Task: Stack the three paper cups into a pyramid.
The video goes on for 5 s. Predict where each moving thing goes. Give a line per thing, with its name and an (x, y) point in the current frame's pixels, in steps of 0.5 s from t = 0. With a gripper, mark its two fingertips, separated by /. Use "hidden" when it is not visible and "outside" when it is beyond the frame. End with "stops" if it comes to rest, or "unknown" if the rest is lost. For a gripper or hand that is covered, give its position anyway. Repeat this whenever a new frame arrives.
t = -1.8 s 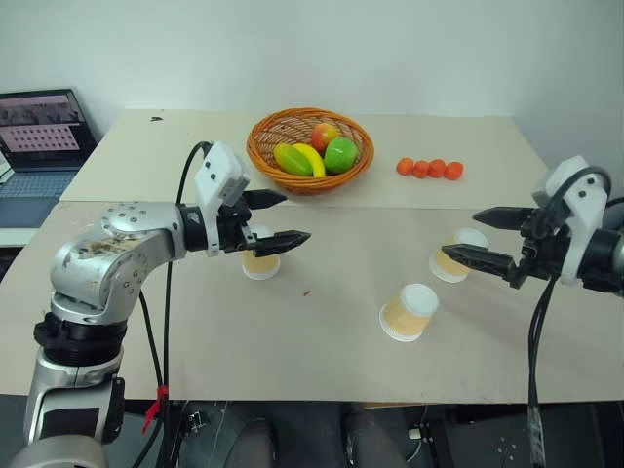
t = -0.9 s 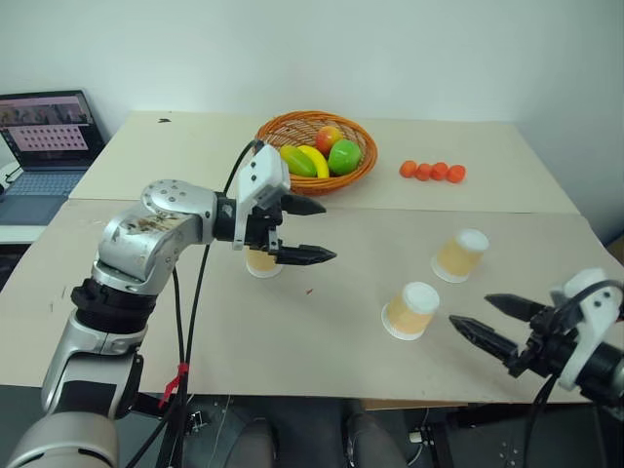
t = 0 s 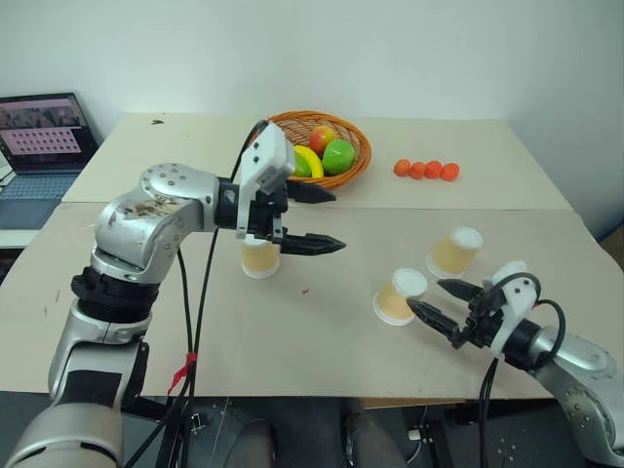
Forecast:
yellow paper cup: (400, 297) (396, 296) (393, 295) (392, 297) (386, 286) (350, 264) (323, 281) (314, 289) (311, 291) stops
left gripper: (346, 245)/(336, 198) (344, 245)/(333, 199) (341, 245)/(330, 201) (341, 249)/(329, 204) (324, 254)/(312, 210) (282, 267)/(268, 224) (275, 273)/(258, 230) (289, 273)/(274, 228) (312, 267)/(300, 222) (317, 271)/(305, 225) (321, 274)/(310, 227)
right gripper: (407, 300)/(437, 282) (391, 292)/(421, 271) (376, 283)/(405, 259) (376, 289)/(404, 264) (370, 285)/(397, 261) (335, 267)/(362, 240) (307, 289)/(328, 253) (363, 261)/(390, 232) (473, 221)/(514, 206) (456, 226)/(492, 211) (439, 230)/(470, 216)

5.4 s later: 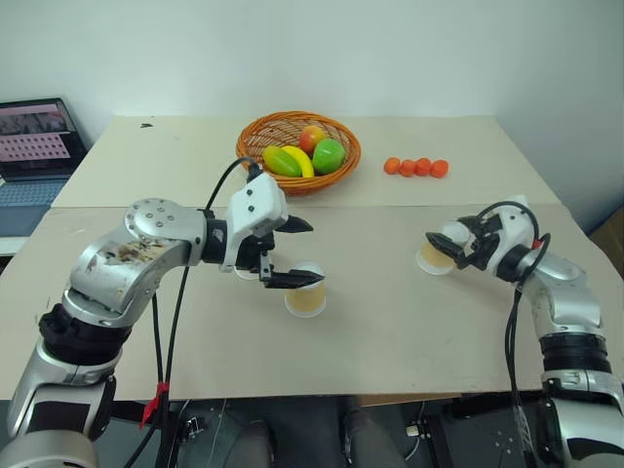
yellow paper cup: (442, 248) (413, 264) (375, 284) (360, 287) (352, 290) (352, 290) (351, 290) (355, 291) stops
yellow paper cup: (250, 253) (251, 252) (253, 251) (252, 251) (252, 252) (251, 252) (251, 252) (255, 250) (259, 249) stops
left gripper: (325, 277)/(314, 229) (317, 276)/(307, 228) (307, 273)/(297, 226) (312, 271)/(302, 223) (313, 269)/(303, 222) (300, 266)/(289, 222) (287, 263)/(274, 221) (260, 259)/(238, 227) (235, 262)/(201, 243) (254, 261)/(222, 242) (277, 245)/(247, 226)
right gripper: (425, 234)/(452, 220) (395, 252)/(417, 235) (355, 275)/(373, 253) (340, 279)/(358, 256) (326, 288)/(351, 260) (365, 274)/(391, 248) (405, 260)/(431, 235) (418, 252)/(441, 226) (407, 258)/(424, 228) (420, 263)/(433, 228) (429, 258)/(444, 220)

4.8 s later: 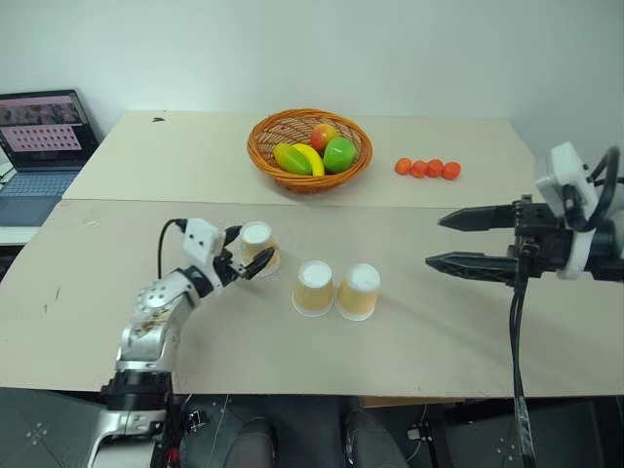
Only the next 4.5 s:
yellow paper cup: (259, 249) (267, 251) (293, 206) (337, 228) (344, 249) (349, 251) stops
left gripper: (274, 248)/(243, 226) (282, 241)/(254, 225) (309, 199)/(283, 176) (355, 225)/(337, 189) (363, 247)/(347, 210) (368, 252)/(353, 214) (369, 256)/(356, 214) (383, 234)/(370, 190) (367, 95)/(335, 71) (269, 208)/(242, 186)
right gripper: (425, 260)/(438, 222) (436, 254)/(452, 215) (448, 259)/(466, 223) (462, 280)/(484, 240) (467, 278)/(495, 240) (469, 275)/(500, 238) (472, 274)/(501, 238) (474, 270)/(505, 234) (476, 269)/(506, 232) (499, 292)/(530, 263)

